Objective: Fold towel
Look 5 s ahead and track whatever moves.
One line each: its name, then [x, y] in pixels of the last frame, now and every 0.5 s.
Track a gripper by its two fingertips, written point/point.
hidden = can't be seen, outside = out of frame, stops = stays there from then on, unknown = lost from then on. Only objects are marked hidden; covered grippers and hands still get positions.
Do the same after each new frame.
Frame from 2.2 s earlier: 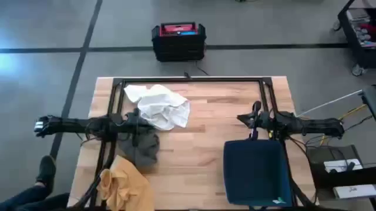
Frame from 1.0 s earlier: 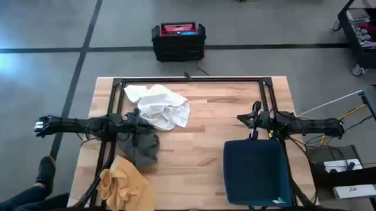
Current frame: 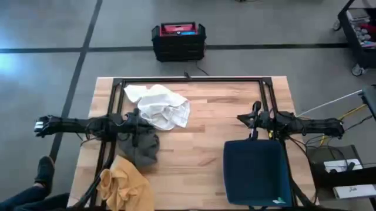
left gripper: [154, 127]/[154, 126] [154, 126]/[154, 124] [154, 126]/[154, 124] [154, 126]/[154, 125] [154, 128]/[154, 126] [153, 126]/[153, 124] [153, 122]/[153, 118] [161, 125]/[161, 119] [165, 122]/[165, 117] [162, 123]/[162, 117] [158, 125]/[159, 118]
right gripper: [237, 118]/[237, 117] [233, 110]/[233, 108] [211, 109]/[211, 105] [182, 113]/[183, 104] [174, 109]/[176, 102] [173, 105]/[173, 103] [170, 105]/[170, 104] [171, 111]/[171, 109] [172, 111]/[172, 109] [178, 117]/[177, 112] [183, 122]/[183, 116]

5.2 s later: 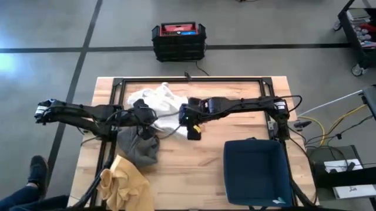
left gripper: [157, 126]/[158, 118] [158, 128]/[160, 120] [162, 127]/[163, 121] [169, 129]/[168, 121] [174, 122]/[171, 111] [168, 114]/[164, 102] [167, 113]/[163, 102] [165, 110]/[162, 99] [168, 107]/[167, 103] [163, 107]/[163, 105] [156, 106]/[156, 104]
right gripper: [186, 124]/[185, 117] [187, 128]/[187, 124] [184, 121]/[185, 119] [178, 106]/[179, 104] [178, 105]/[179, 103] [178, 105]/[179, 104] [178, 106]/[178, 104] [177, 107]/[178, 105] [176, 111]/[176, 109] [183, 113]/[183, 110] [188, 128]/[190, 122]

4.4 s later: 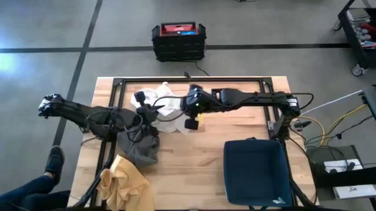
white towel: [164, 107] [164, 109] [164, 108] [171, 101] [177, 93] [181, 72] [184, 57] [184, 58] [180, 63] [177, 68] [175, 89]
left gripper: [165, 107]/[164, 105] [156, 106]/[156, 104] [157, 107]/[157, 105] [152, 90]/[152, 88] [148, 73]/[147, 71] [147, 46]/[146, 45] [146, 28]/[145, 26] [142, 29]/[142, 28] [136, 38]/[136, 37] [130, 47]/[130, 46] [132, 74]/[132, 72]
right gripper: [182, 110]/[182, 107] [189, 127]/[191, 120] [186, 131]/[187, 130] [201, 103]/[202, 101] [216, 74]/[217, 72] [226, 43]/[227, 41] [236, 23]/[237, 21] [240, 26]/[241, 25] [236, 39]/[237, 38] [231, 53]/[232, 51] [225, 79]/[226, 78]

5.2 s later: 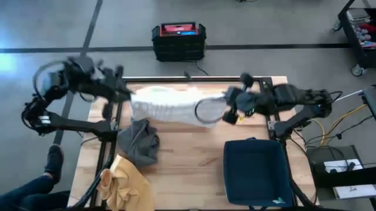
white towel: [176, 105] [175, 123] [175, 139] [176, 154] stops
left gripper: [136, 94]/[136, 93] [152, 145]/[152, 143] [148, 180]/[149, 178] [142, 207]/[142, 206] [143, 198]/[143, 196] [142, 198]/[142, 192] [147, 165]/[146, 157] [153, 149]/[152, 144] [154, 148]/[152, 144] [153, 150]/[152, 147] [147, 150]/[147, 147]
right gripper: [222, 98]/[223, 97] [209, 144]/[209, 142] [203, 181]/[203, 179] [199, 208]/[199, 206] [197, 196]/[197, 195] [199, 196]/[198, 188] [189, 134]/[191, 127] [196, 101]/[201, 97] [198, 102]/[200, 100] [205, 98]/[206, 97] [204, 99]/[206, 96]

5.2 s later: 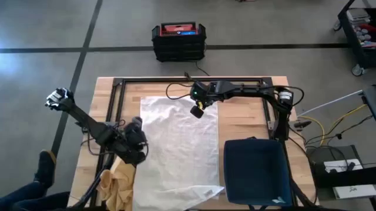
white towel: [178, 154] [178, 154] [179, 152] [184, 150] [184, 150] [184, 150] [184, 150] [184, 150] [185, 149] [190, 144] [193, 141]
gray towel: [139, 144] [139, 144] [142, 132] stops
dark blue fabric basket: [257, 173] [257, 173] [257, 173] [257, 173] [257, 173] [257, 173] [257, 171] [253, 153] [248, 121] [248, 107] [248, 99]
left gripper: [144, 149]/[144, 147] [134, 147]/[135, 144] [140, 129]/[140, 127] [145, 129]/[145, 127] stops
right gripper: [201, 100]/[204, 97] [196, 130]/[196, 128] [205, 137]/[206, 135] [211, 135]/[212, 133] [214, 136]/[215, 130] [236, 143]/[235, 136] [242, 143]/[241, 138] [241, 126]/[240, 123] [238, 95]/[238, 93] [237, 84]/[238, 81] [235, 78]/[237, 75]

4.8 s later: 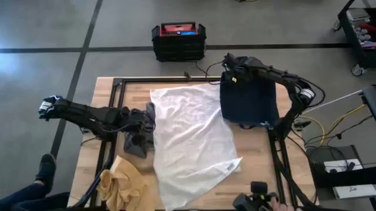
gray towel: [142, 132] [142, 132] [142, 132] [135, 130] stops
left gripper: [145, 129]/[145, 127] [143, 129]/[143, 127] [141, 130]/[141, 128] [130, 130]/[130, 128] [135, 130]/[135, 128] [130, 132]/[130, 129] [138, 135]/[138, 132] [141, 136]/[141, 133] [148, 139]/[148, 136] [171, 164]/[171, 157] [160, 205]/[161, 196]
right gripper: [237, 77]/[238, 74] [232, 79]/[235, 75] [228, 82]/[232, 75] [209, 121]/[208, 114] [208, 142]/[207, 139] [205, 151]/[205, 148] [204, 153]/[203, 149] [210, 166]/[209, 162] [219, 182]/[218, 178] [229, 195]/[227, 190] [226, 195]/[223, 186]

